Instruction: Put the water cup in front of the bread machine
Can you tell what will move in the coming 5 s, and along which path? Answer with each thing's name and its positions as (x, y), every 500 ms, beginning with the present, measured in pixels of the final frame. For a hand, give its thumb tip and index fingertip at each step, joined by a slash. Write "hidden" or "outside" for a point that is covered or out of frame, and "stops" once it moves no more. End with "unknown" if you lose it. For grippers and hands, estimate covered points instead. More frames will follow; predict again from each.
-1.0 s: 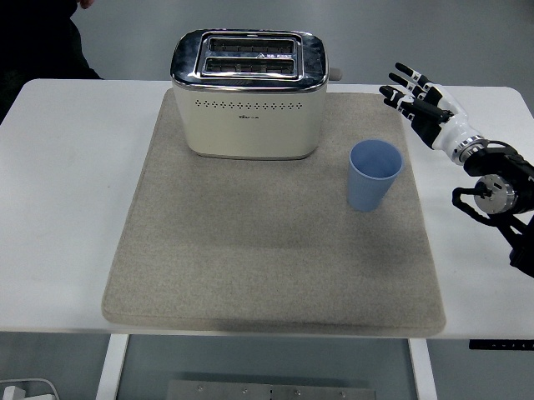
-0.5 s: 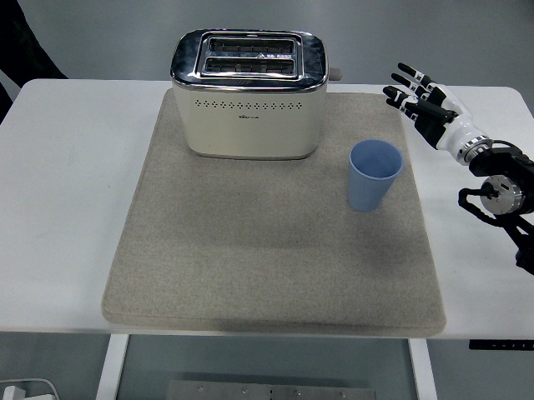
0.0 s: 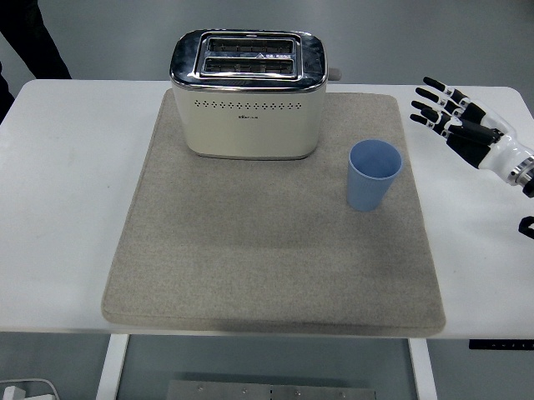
blue plastic cup: (372, 175) (372, 175) (372, 175) (365, 176) (353, 180) (354, 179) (353, 179) (350, 176) (325, 165) (281, 162) (261, 165)
black and white robot hand: (449, 128)/(424, 79) (443, 158)/(434, 114) (413, 184)/(411, 128) (384, 199)/(384, 144) (365, 200)/(366, 145) (355, 198)/(357, 144) (346, 197)/(352, 147) (340, 193)/(350, 146) (317, 180)/(327, 133) (273, 177)/(282, 128) (252, 180)/(261, 132)

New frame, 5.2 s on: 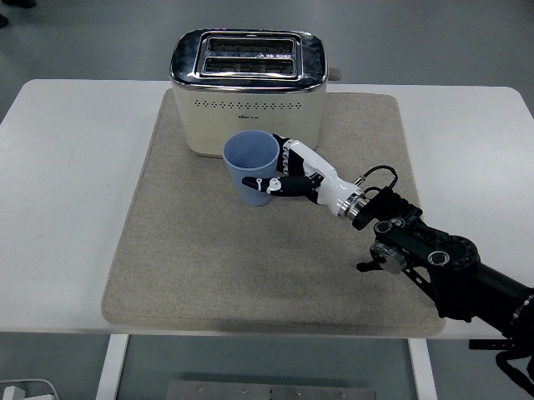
black and white robot hand: (243, 181)/(252, 133) (247, 179)/(257, 133) (249, 182)/(260, 136) (249, 182)/(258, 131) (246, 182)/(254, 129) (245, 187)/(252, 132) (248, 191)/(255, 137) (271, 186)/(276, 138) (298, 180)/(301, 136) (330, 167)/(335, 122) (381, 149)/(375, 104)

